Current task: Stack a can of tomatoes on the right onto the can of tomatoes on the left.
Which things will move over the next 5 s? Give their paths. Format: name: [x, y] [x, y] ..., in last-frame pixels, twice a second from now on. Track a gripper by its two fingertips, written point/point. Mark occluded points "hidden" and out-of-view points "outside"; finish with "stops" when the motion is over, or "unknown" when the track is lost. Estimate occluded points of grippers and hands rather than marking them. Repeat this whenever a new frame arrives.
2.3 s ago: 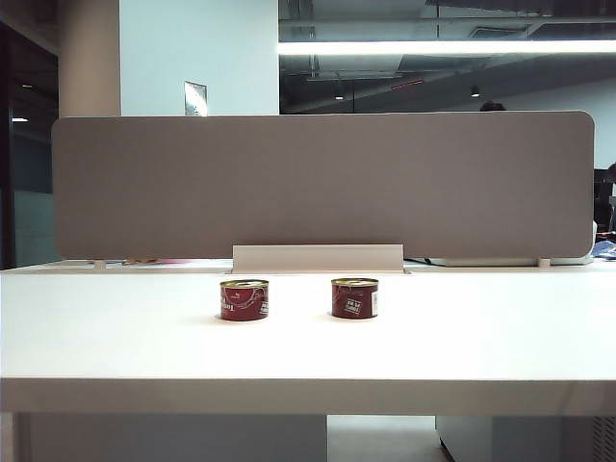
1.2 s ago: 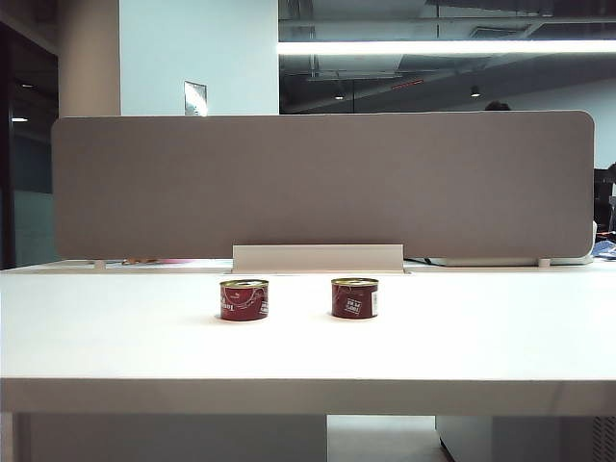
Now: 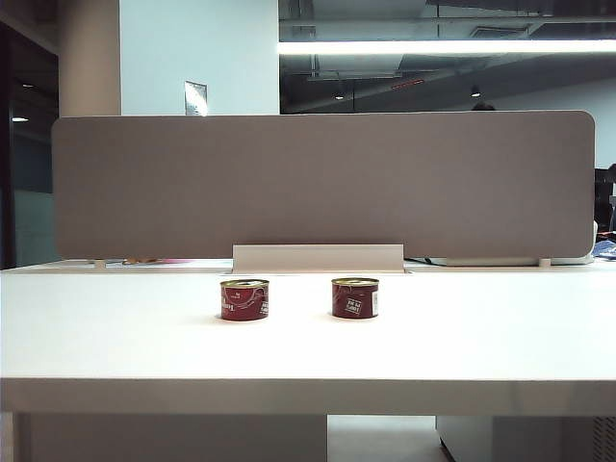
dark red tomato can: [355, 298] [355, 298] [355, 298] [355, 298] [355, 298] [355, 298] [355, 298] [355, 298] [355, 298] [350, 298] [330, 284]
robot's right gripper: outside outside [607, 79]/[609, 79] [509, 153]/[511, 153] [420, 199]/[434, 201] [347, 231]/[401, 233] [338, 291]/[396, 290] [328, 302]/[385, 300] [319, 307]/[376, 306] [324, 293]/[360, 292] [319, 291]/[353, 290]

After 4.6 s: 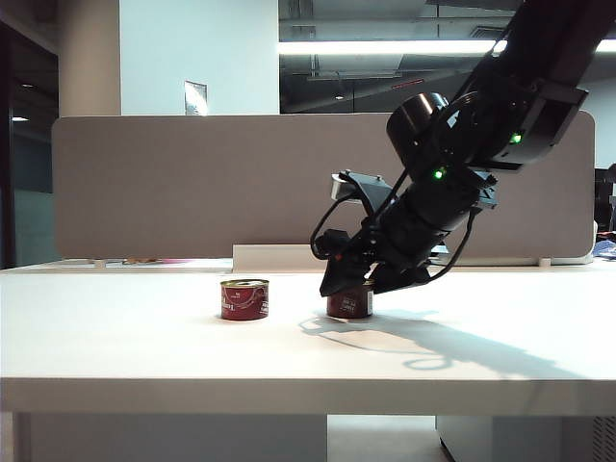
dark red tomato can: [349, 298] [327, 282] [287, 254] [260, 247] [251, 260] [244, 268] stops
robot's right gripper: [325, 293]/[359, 292] [315, 288]/[349, 288] [246, 220]/[279, 222] [234, 241]/[268, 243] [218, 260]/[253, 261] [213, 262]/[258, 262] [221, 149]/[271, 158] [364, 84]/[366, 85] [479, 82]/[481, 82] outside outside

